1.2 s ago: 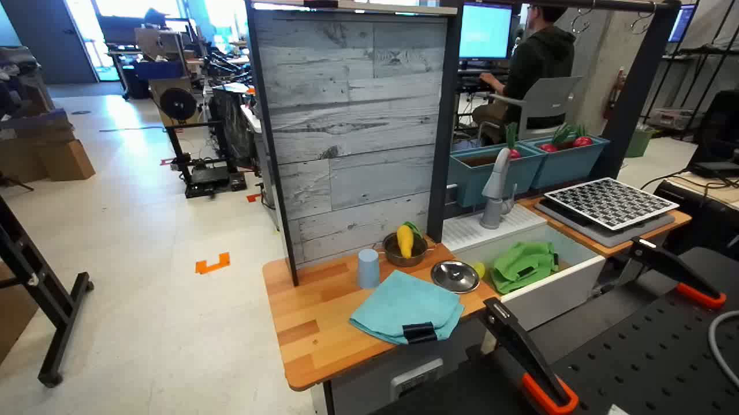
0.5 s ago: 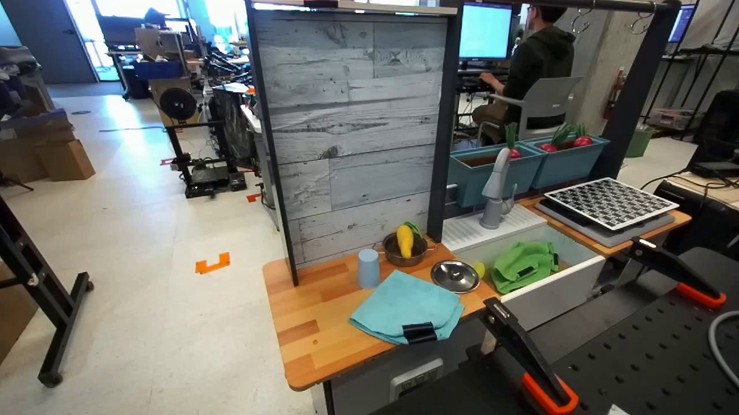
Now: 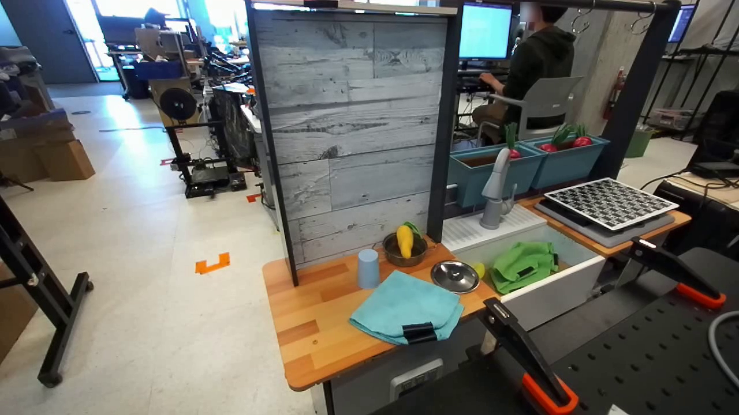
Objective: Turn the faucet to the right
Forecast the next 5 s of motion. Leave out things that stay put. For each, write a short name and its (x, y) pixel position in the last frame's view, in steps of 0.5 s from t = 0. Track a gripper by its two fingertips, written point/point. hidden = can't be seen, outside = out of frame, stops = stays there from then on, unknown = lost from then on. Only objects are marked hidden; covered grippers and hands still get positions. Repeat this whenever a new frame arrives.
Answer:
gripper: outside (602, 31)/(546, 25) (553, 107)/(505, 102) (540, 135)/(495, 130) (531, 154)/(490, 149) (518, 169)/(479, 163) (501, 175)/(485, 173) (502, 176)/(491, 175) (512, 178)/(502, 177) (515, 177)/(505, 176) (536, 179)/(509, 175)

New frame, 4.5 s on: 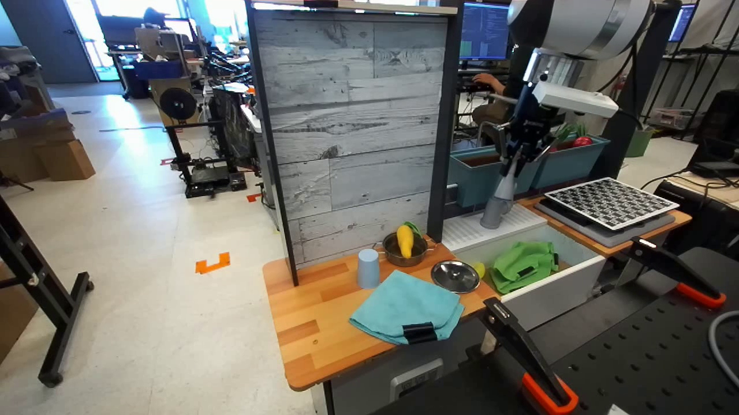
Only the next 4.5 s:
gripper: (515, 177)/(505, 176) (537, 179)/(509, 175) (548, 177)/(511, 172) (549, 177)/(511, 172) (553, 178)/(514, 172) (552, 178)/(513, 171) (561, 156)/(521, 152) (566, 132)/(524, 131) (571, 127)/(528, 128) (571, 127)/(529, 128)

